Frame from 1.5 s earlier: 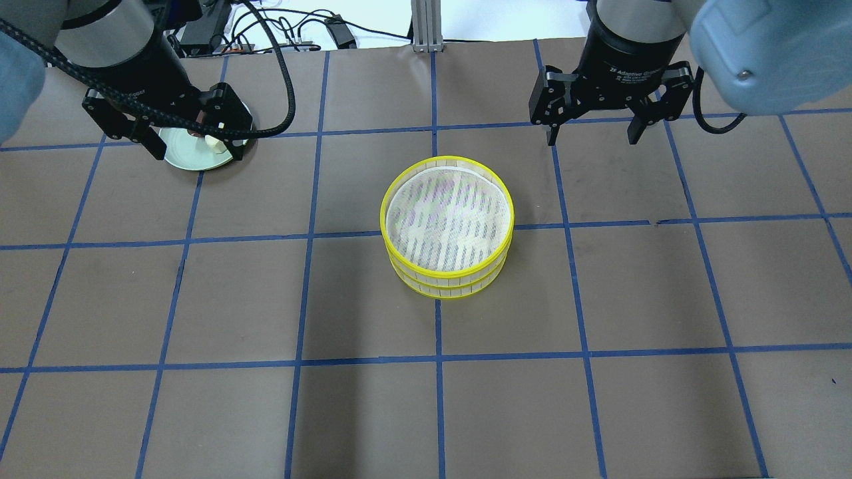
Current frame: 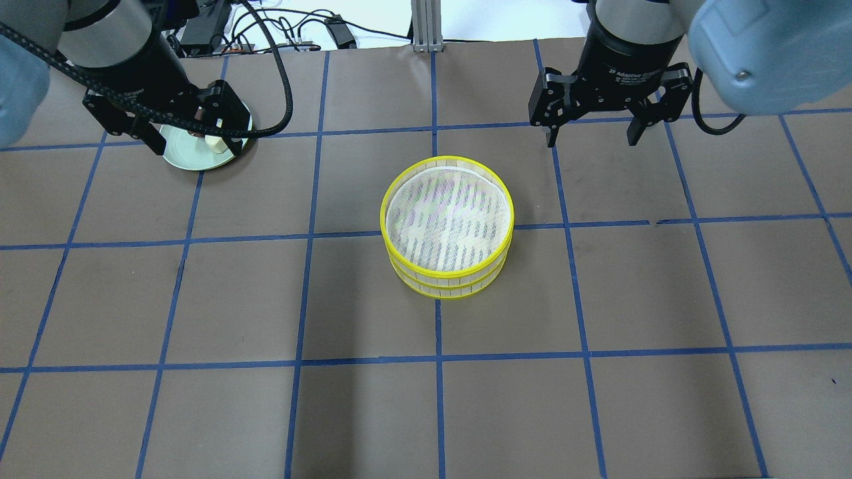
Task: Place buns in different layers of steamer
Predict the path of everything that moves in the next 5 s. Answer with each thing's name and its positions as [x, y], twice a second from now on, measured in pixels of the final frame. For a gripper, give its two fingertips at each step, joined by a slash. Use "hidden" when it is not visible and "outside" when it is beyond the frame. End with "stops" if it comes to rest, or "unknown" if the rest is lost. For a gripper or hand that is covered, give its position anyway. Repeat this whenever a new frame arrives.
yellow-rimmed upper steamer layer: [447, 221] [447, 221] [447, 221] [447, 221] [447, 221] [447, 221] [445, 214] [443, 206] [475, 194] [538, 180] [578, 179]
yellow-rimmed base steamer layer: [447, 238] [447, 238] [447, 238] [447, 238] [447, 238] [447, 238] [441, 231] [434, 224] stops
white bun: [218, 140] [221, 138] [225, 137] [226, 136] [226, 136] [226, 136] [222, 138] [218, 140] [218, 140] [217, 135] [221, 118]
robot's left gripper: [168, 150]/[238, 150] [145, 152]/[214, 147] [145, 147]/[205, 141] [169, 132]/[220, 134] [179, 128]/[220, 139] [194, 129]/[221, 143] [210, 126]/[230, 138] [212, 123]/[232, 135] [216, 125]/[234, 136] [223, 131]/[226, 132] [215, 107]/[218, 108]
robot's right gripper: [554, 139]/[629, 138] [554, 139]/[629, 138] [546, 146]/[619, 145] [525, 165]/[587, 164] [509, 189]/[559, 187] [503, 195]/[550, 193] [503, 202]/[527, 201] [511, 199]/[516, 199] [539, 189]/[545, 189] [629, 164]/[635, 164] [662, 167]/[668, 167]

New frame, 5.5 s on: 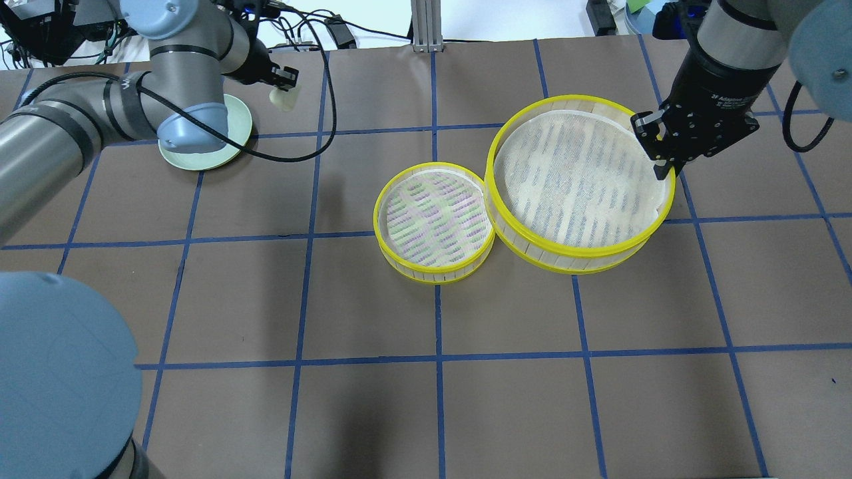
yellow-rimmed upper steamer layer: [580, 184] [582, 185] [582, 187] [574, 184] [564, 180] [555, 176] [518, 184] [467, 198] [437, 206] stops
white bun: [282, 96] [371, 131] [410, 173] [419, 186] [420, 189] [420, 192] hidden hidden hidden hidden hidden
robot's left gripper: [285, 85]/[288, 86] [374, 118]/[376, 118] [417, 163]/[419, 163] [405, 179]/[428, 181] [354, 165]/[401, 171] [287, 145]/[334, 152] [216, 124]/[263, 130] [158, 121]/[202, 129] [159, 124]/[197, 132] [178, 119]/[212, 127] [191, 125]/[216, 131]
robot's right gripper: [663, 172]/[670, 172] [666, 172]/[673, 172] [666, 175]/[672, 175] [665, 175]/[672, 175] [666, 175]/[672, 174] [647, 169]/[654, 169] [567, 164]/[573, 164] [512, 188]/[517, 188] [503, 199]/[508, 199] stops

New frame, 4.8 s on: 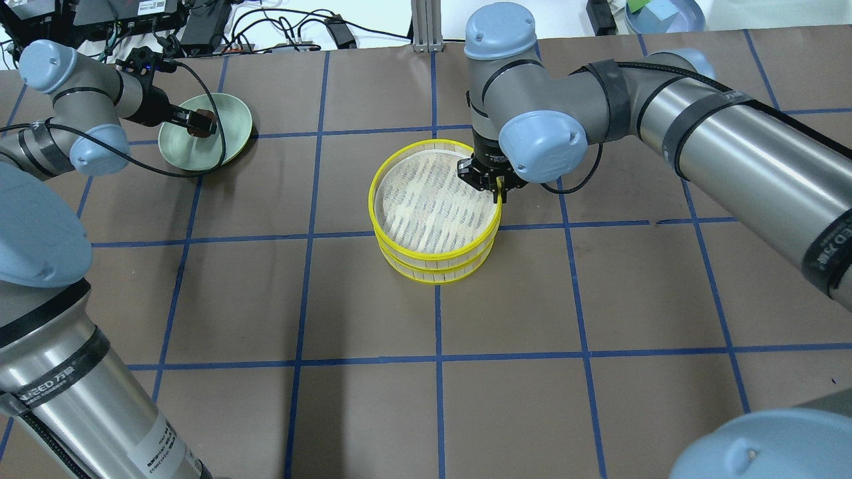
brown bun: [202, 122] [202, 122] [193, 110] [189, 96] [225, 82] [288, 93] [355, 130] [422, 168] [429, 176] [434, 183] [438, 190]
robot's left gripper: [187, 122]/[215, 129] [195, 126]/[214, 130] [193, 115]/[199, 117] [185, 98]/[191, 99] [216, 88]/[222, 88] [307, 87]/[313, 86] [393, 134]/[400, 134] [422, 170]/[431, 169] [389, 163]/[433, 162] [341, 150]/[395, 147] [260, 133]/[319, 125]
robot's right gripper: [502, 194]/[507, 194] [501, 192]/[506, 191] [501, 194]/[506, 194] [494, 180]/[525, 178] [518, 153]/[588, 151] [557, 113]/[636, 116] [572, 154]/[654, 158] [569, 152]/[651, 157] [562, 135]/[641, 137] stops

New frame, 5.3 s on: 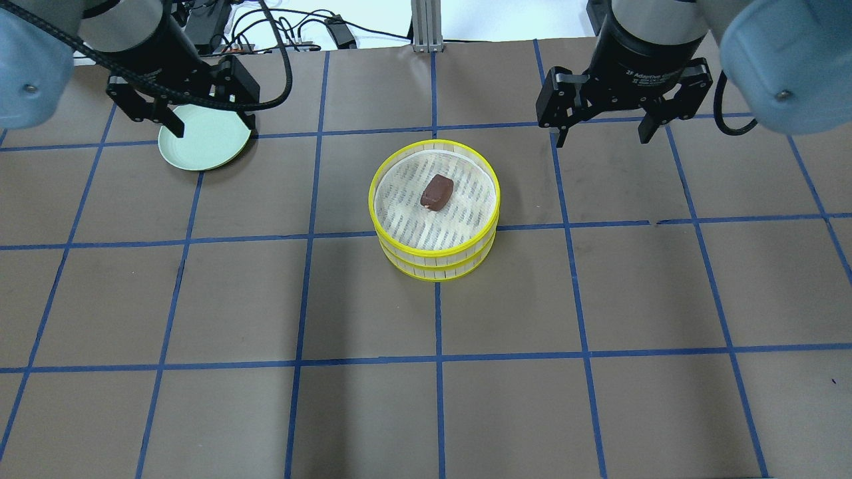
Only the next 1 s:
robot's left gripper: [189, 133]/[254, 125] [139, 152]/[209, 145] [132, 159]/[204, 153]

